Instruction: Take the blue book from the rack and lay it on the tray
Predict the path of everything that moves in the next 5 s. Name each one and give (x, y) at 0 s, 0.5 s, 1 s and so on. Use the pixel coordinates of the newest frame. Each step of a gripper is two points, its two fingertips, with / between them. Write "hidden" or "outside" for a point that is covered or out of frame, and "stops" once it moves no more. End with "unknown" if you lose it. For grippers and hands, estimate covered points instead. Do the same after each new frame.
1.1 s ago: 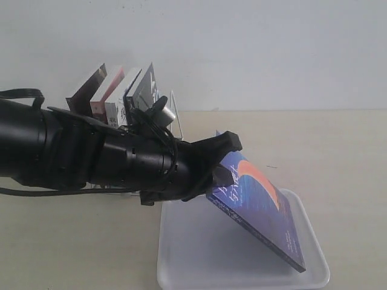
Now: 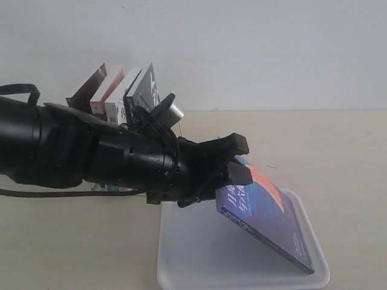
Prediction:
blue book with orange crescent: (260, 207) (249, 218) (239, 230) (232, 236) stops
black robot gripper: (247, 147)/(250, 178) (229, 152)/(233, 177) (211, 156)/(216, 177) (197, 181)/(199, 196) (177, 225)/(174, 237) (150, 257)/(147, 271) outside outside outside outside outside

